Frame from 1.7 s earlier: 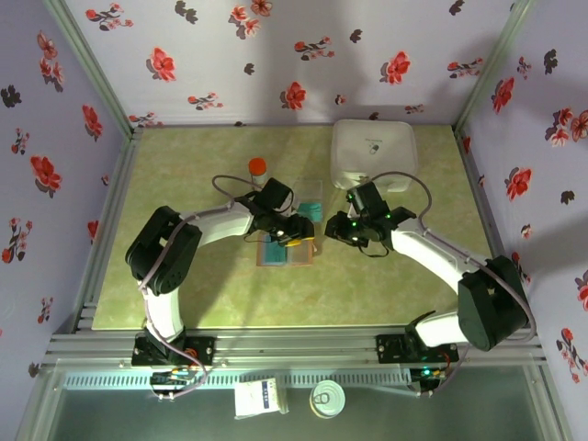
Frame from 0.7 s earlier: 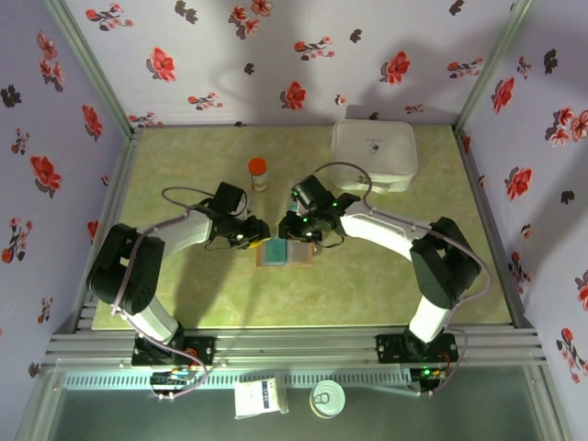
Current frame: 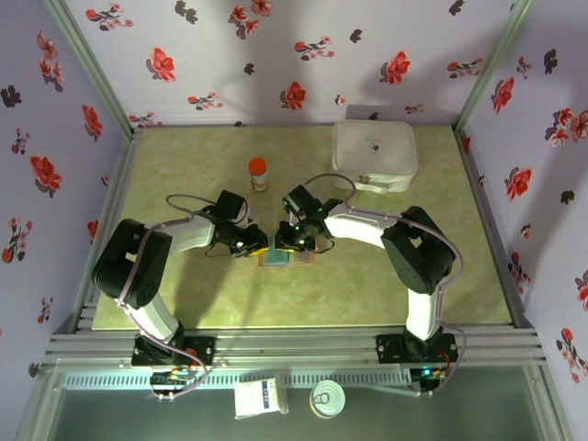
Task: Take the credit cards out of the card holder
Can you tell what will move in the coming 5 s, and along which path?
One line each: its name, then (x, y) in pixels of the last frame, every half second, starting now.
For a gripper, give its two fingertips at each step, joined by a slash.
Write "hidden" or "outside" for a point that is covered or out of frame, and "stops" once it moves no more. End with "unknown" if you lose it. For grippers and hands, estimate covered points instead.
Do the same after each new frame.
teal credit card: (277, 249) (277, 248) (278, 248) (278, 248) (279, 248) (280, 248) (281, 247) (282, 247) (283, 246) (290, 245) (292, 246)
robot's right gripper: (278, 247)/(284, 248) (285, 248)/(291, 250) (284, 244)/(290, 246) (284, 244)/(289, 245) (285, 246)/(289, 247) (286, 241)/(290, 242) (288, 242)/(293, 244) (287, 246)/(291, 247) (289, 245)/(290, 245) (299, 242)/(300, 242) (300, 243)/(301, 244)

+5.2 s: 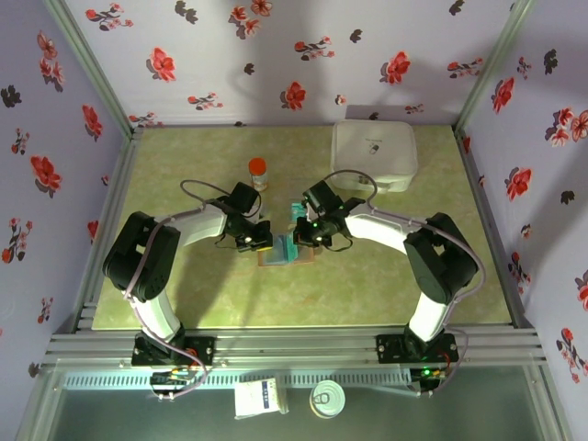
teal credit card: (291, 246) (291, 246) (292, 242) (300, 227) (308, 212) (308, 206) (306, 204) (305, 208) (305, 209) (305, 209) hidden
robot's left gripper: (270, 246)/(270, 246) (270, 246)/(270, 246) (264, 243)/(264, 243) (260, 247)/(260, 247) (259, 243)/(260, 243) (256, 237)/(257, 237) (255, 239)/(256, 239) (255, 240)/(257, 239) (266, 242)/(267, 242) (263, 252)/(263, 252) (261, 252)/(261, 252)
robot's right gripper: (296, 243)/(297, 243) (294, 243)/(297, 244) (296, 243)/(297, 243) (296, 232)/(297, 232) (310, 209)/(310, 208) (309, 199)/(309, 198) (307, 202)/(307, 201) (309, 203)/(309, 200) (303, 203)/(306, 200) (291, 227)/(293, 227) (281, 235)/(285, 236)

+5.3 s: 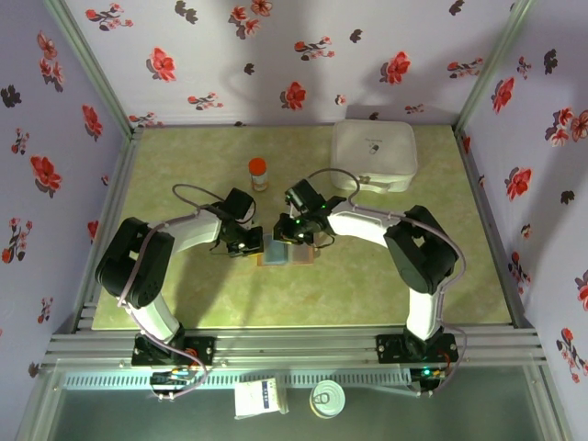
robot's left gripper: (260, 251)/(260, 251) (260, 251)/(260, 251) (260, 251)/(260, 251) (259, 252)/(259, 252) (265, 239)/(271, 237) (273, 245)/(279, 243) (276, 244)/(281, 242) (295, 237)/(305, 234) (293, 240)/(305, 237) (264, 246)/(273, 243) (264, 250)/(271, 248)
robot's right gripper: (276, 238)/(281, 240) (276, 245)/(280, 246) (281, 247)/(285, 248) (285, 248)/(289, 249) (285, 248)/(289, 249) (285, 248)/(288, 249) (288, 241)/(292, 242) (313, 227)/(318, 228) (318, 231)/(323, 233) (292, 239)/(297, 240) (283, 247)/(288, 248)

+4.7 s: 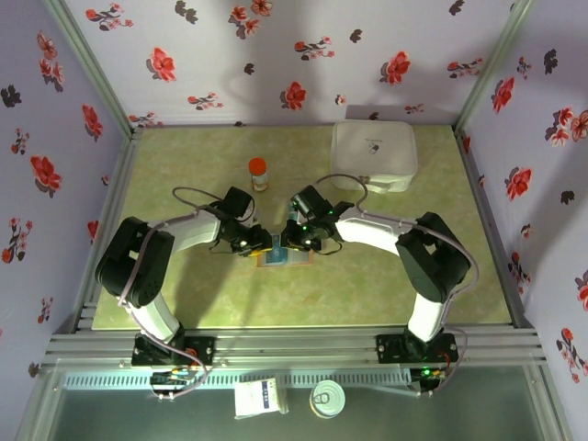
robot's left gripper: (263, 251)/(271, 248) (264, 247)/(270, 244) (265, 249)/(269, 247) (265, 250)/(268, 248) (263, 250)/(267, 248) (267, 243)/(271, 242) (266, 248)/(269, 247) (266, 248)/(268, 247) (266, 247)/(268, 246) (271, 241)/(272, 241) (273, 247)/(273, 247)

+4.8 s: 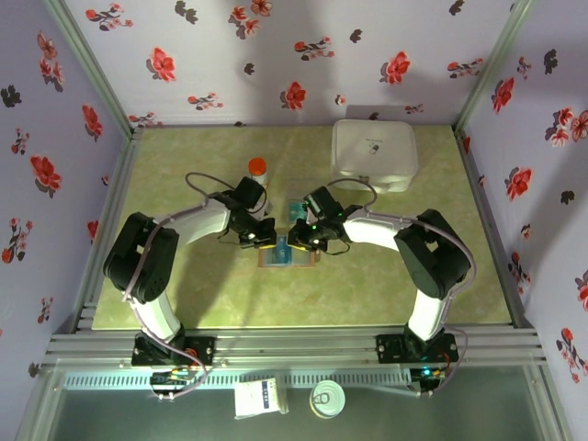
blue credit card: (282, 251) (283, 250) (285, 248) (293, 236) (301, 224) (309, 200) (309, 191) (306, 196) stops
robot's left gripper: (274, 245)/(274, 245) (272, 250)/(272, 250) (272, 249)/(272, 249) (272, 249)/(272, 249) (268, 238)/(271, 237) (254, 241)/(258, 240) (253, 242)/(256, 241) (251, 242)/(254, 241) (252, 244)/(255, 243) (254, 244)/(257, 243) (258, 245)/(260, 244)
robot's right gripper: (290, 243)/(295, 245) (290, 247)/(294, 249) (288, 246)/(288, 246) (301, 241)/(301, 242) (304, 223)/(304, 223) (311, 194)/(311, 193) (306, 187)/(306, 186) (305, 190)/(305, 187) (305, 190)/(305, 190) (306, 186)/(307, 184) (291, 199)/(293, 198)

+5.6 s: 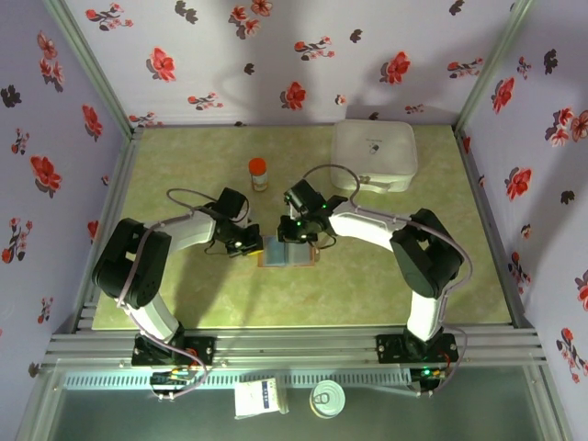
robot's left gripper: (262, 250)/(262, 250) (262, 251)/(262, 251) (260, 252)/(260, 252) (261, 251)/(261, 251) (261, 250)/(261, 250) (259, 244)/(262, 243) (269, 245)/(277, 241) (273, 246)/(278, 243) (282, 240)/(288, 237) (297, 250)/(309, 245) (277, 228)/(288, 223)
robot's right gripper: (281, 238)/(284, 238) (276, 246)/(280, 246) (277, 250)/(281, 251) (281, 250)/(286, 251) (286, 248)/(290, 250) (287, 249)/(289, 250) (286, 249)/(288, 250) (285, 249)/(288, 250) (301, 235)/(305, 237) (321, 231)/(326, 233) (314, 237)/(319, 239)

